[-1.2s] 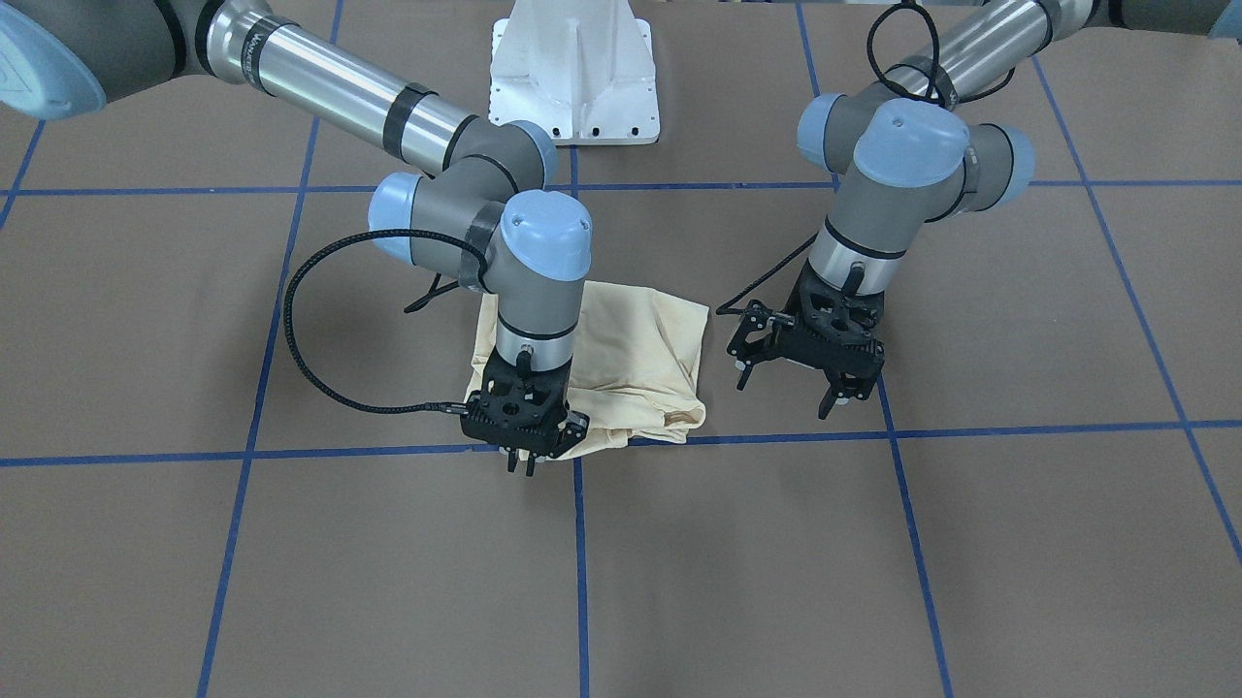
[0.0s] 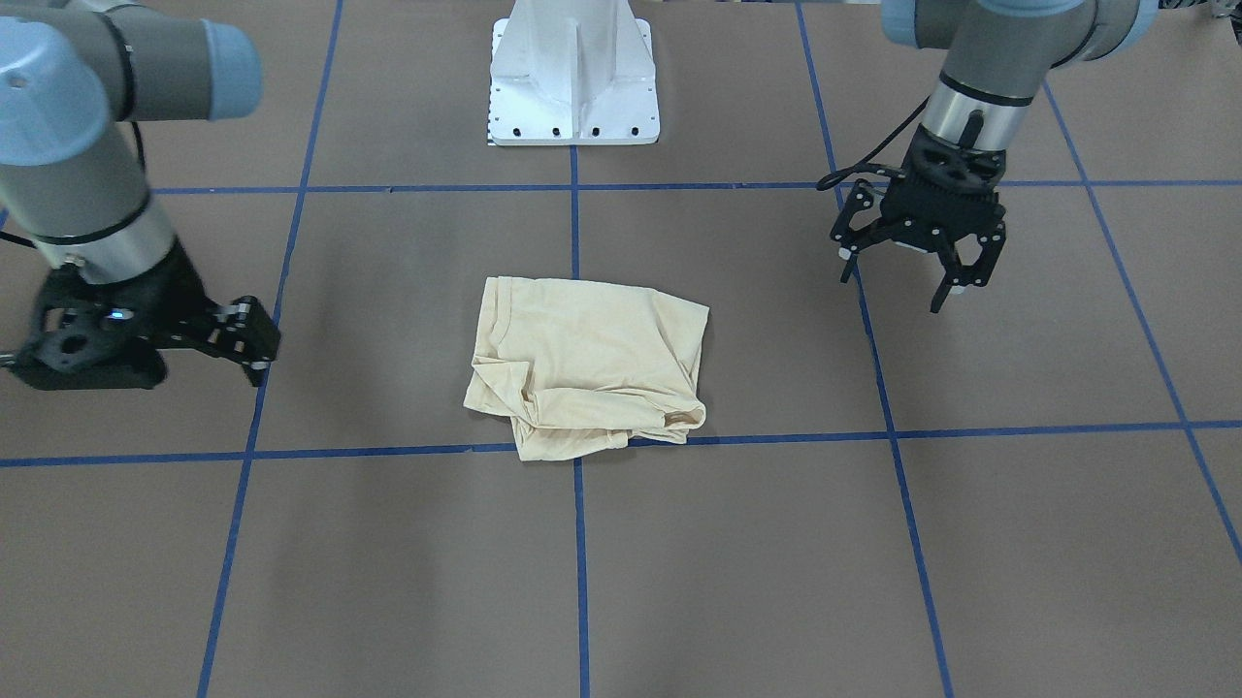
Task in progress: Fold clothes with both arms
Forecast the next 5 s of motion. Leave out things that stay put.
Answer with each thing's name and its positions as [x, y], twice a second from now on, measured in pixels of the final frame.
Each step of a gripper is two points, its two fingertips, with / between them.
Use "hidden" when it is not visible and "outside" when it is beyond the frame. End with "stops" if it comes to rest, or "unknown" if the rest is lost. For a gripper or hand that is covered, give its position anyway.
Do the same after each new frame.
robot's left gripper: [928, 310]/[847, 282] [1176, 266]/[1077, 234] outside outside outside outside outside outside stops
robot's right gripper: [262, 379]/[163, 382] outside outside outside outside stops

